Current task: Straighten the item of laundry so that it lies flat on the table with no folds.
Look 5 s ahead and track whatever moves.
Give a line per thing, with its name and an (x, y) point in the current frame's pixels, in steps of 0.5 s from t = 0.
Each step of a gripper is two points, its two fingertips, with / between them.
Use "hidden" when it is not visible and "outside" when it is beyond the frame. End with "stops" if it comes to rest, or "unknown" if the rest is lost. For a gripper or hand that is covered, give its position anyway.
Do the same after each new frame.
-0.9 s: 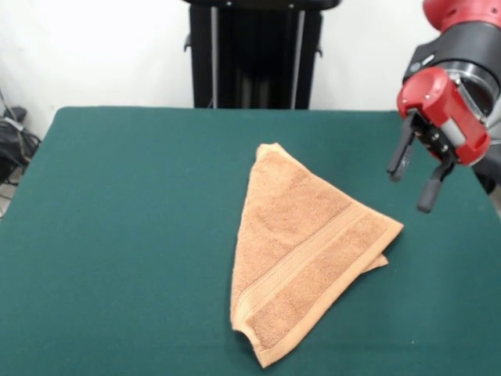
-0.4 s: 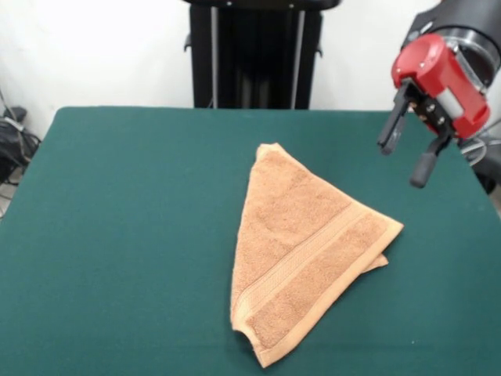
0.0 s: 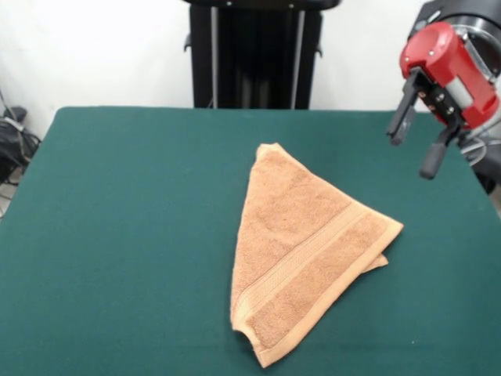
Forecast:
gripper: (429, 174)/(407, 148) (436, 171)/(415, 146) (400, 163)/(380, 139) (380, 166)/(362, 144) (374, 184)/(356, 163) (365, 196)/(348, 176) (375, 206)/(357, 187) (376, 212)/(358, 192) (379, 213)/(361, 194) (385, 211)/(367, 191) (385, 202)/(368, 183)

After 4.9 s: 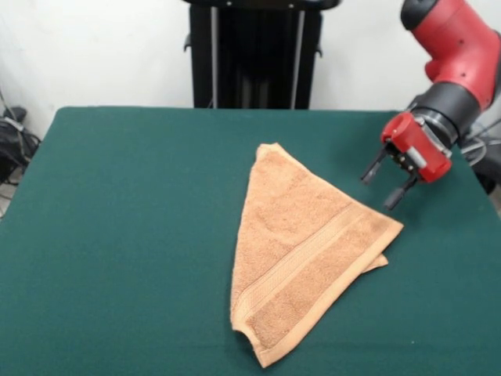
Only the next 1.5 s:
gripper: (386, 204)/(369, 185) (371, 190)/(355, 170) (370, 180)/(354, 159) (373, 173)/(360, 151)

